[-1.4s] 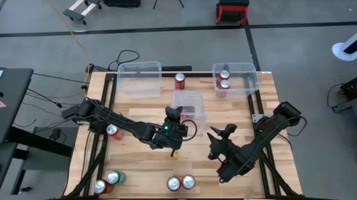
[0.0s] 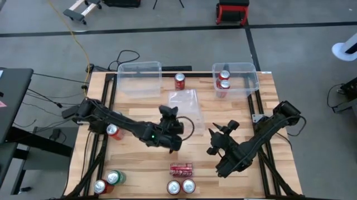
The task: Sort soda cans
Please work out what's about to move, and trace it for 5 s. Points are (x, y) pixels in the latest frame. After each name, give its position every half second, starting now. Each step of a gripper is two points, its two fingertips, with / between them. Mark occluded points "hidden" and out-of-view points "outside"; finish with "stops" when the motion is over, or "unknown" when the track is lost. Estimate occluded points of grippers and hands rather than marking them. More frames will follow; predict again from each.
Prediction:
clear plastic bin: (186, 113) (187, 118) (189, 123) (191, 126) (194, 125) (193, 123) (192, 123) (192, 123) (192, 123) (193, 123) (196, 126)
red soda can: (181, 169) (182, 166) (182, 163) (182, 159) (182, 157) (181, 159) (181, 157) (181, 155) (181, 155) (181, 156) (181, 160)
robot's left gripper: (177, 106)/(177, 107) (176, 101)/(177, 102) (175, 103)/(176, 104) (178, 105)/(178, 107) (183, 100)/(184, 105) (168, 104)/(169, 110) (161, 127)/(161, 134) (171, 137)/(169, 148) (169, 144)/(167, 156) stops
robot's right gripper: (209, 128)/(213, 122) (213, 125)/(217, 120) (223, 118)/(226, 113) (222, 117)/(225, 113) (213, 124)/(215, 119) (204, 133)/(203, 128) (209, 149)/(206, 139) (208, 144)/(207, 132) (206, 143)/(205, 131) (206, 154)/(206, 143) (210, 168)/(210, 156)

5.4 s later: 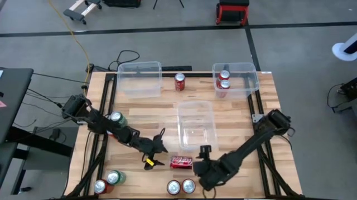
clear plastic bin: (197, 126) (199, 126) (211, 109) (206, 111) (206, 112) (205, 113) (204, 113) (197, 114) stops
red soda can: (181, 162) (181, 163) (178, 165) (180, 164) (181, 162) (184, 159) (187, 156) (190, 152) (193, 149) stops
robot's right gripper: (196, 168)/(196, 157) (190, 173)/(188, 161) (192, 169)/(190, 154) (199, 146)/(199, 133) (192, 135)/(193, 130) (183, 117)/(183, 116) (192, 121)/(192, 120) (173, 100)/(173, 99) (208, 105)/(208, 104) (202, 122)/(202, 122) (207, 126)/(208, 124)

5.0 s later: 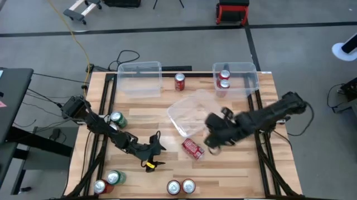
red soda can: (193, 149) (193, 149) (193, 149) (192, 149) (192, 149) (191, 149) (191, 150) (193, 149) (196, 143) (192, 133) (184, 129)
robot's left gripper: (166, 150)/(165, 163) (168, 148)/(167, 160) (167, 146)/(166, 159) (167, 146)/(165, 159) (167, 144)/(166, 157) (167, 144)/(166, 157) (167, 145)/(166, 157) (169, 147)/(167, 160) (171, 143)/(167, 158) (176, 126)/(174, 143) (181, 119)/(178, 137)
robot's right gripper: (207, 126)/(208, 124) (207, 155)/(214, 144) (194, 159)/(203, 146) (193, 157)/(202, 146) (192, 158)/(199, 147) (193, 157)/(198, 148) (193, 158)/(197, 149) (195, 158)/(199, 148) (195, 151)/(202, 140) (190, 138)/(198, 129) (181, 136)/(188, 124)

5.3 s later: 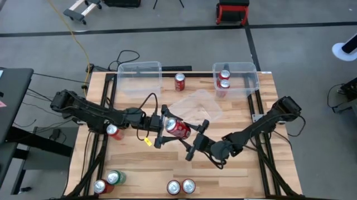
red soda can: (178, 128) (178, 124) (177, 119) (178, 116) (179, 112) (183, 110) (189, 108) (193, 107) (196, 108) (199, 111) (201, 116)
robot's left gripper: (183, 121)/(181, 138) (183, 122)/(181, 136) (182, 113)/(183, 127) (182, 110)/(183, 122) (182, 106)/(183, 118) (181, 105)/(183, 117) (178, 103)/(181, 117) stops
robot's right gripper: (177, 136)/(183, 124) (177, 136)/(183, 124) (186, 135)/(193, 120) (182, 126)/(186, 110) (176, 119)/(179, 104) (172, 116)/(175, 104) (184, 114)/(187, 103) (188, 111)/(194, 103) (190, 105)/(197, 99) (189, 110)/(196, 101) (186, 109)/(192, 100)

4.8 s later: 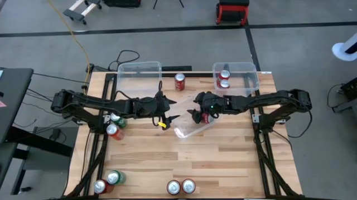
clear plastic bin: (193, 115) (193, 115) (193, 115) (193, 115) (193, 115) (193, 115) (193, 115) (196, 117) (202, 120) (208, 123) (212, 126)
red soda can: (201, 116) (201, 116) (199, 116) (199, 116) (199, 116) (199, 116) (199, 116) (202, 118) (208, 122) (214, 126) (216, 129)
robot's left gripper: (177, 103)/(180, 115) (176, 104)/(179, 116) (173, 107)/(177, 119) (181, 118)/(182, 130) (179, 122)/(179, 134) (180, 123)/(181, 134) (175, 118)/(176, 129) (173, 102)/(176, 110) (177, 101)/(179, 109) (182, 103)/(183, 112) (186, 107)/(187, 115)
robot's right gripper: (187, 110)/(193, 101) (190, 110)/(196, 100) (208, 119)/(212, 111) (207, 130)/(211, 126) (204, 136)/(204, 136) (192, 133)/(192, 133) (201, 112)/(201, 111) (210, 101)/(210, 101) (220, 115)/(220, 115) (233, 119)/(233, 119) (214, 118)/(214, 118)

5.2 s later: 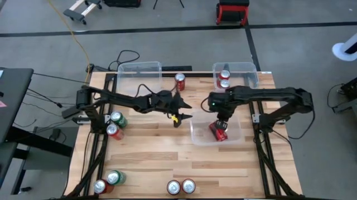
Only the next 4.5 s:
clear plastic bin: (215, 128) (221, 130) (218, 137) (216, 141) (215, 141) (213, 143) (212, 145) (212, 146) (211, 140) (214, 128)
red soda can: (218, 131) (226, 133) (222, 138) (220, 141) (216, 146) (214, 148) (214, 146) (213, 151) (212, 146) (212, 130)
robot's right gripper: (219, 121)/(219, 121) (232, 129)/(232, 129) (223, 131)/(223, 131) (220, 124)/(220, 124) (229, 126)/(230, 121) (224, 124)/(226, 115) (221, 130)/(222, 121) (219, 133)/(219, 127) (220, 123)/(220, 121) (225, 111)/(225, 109)

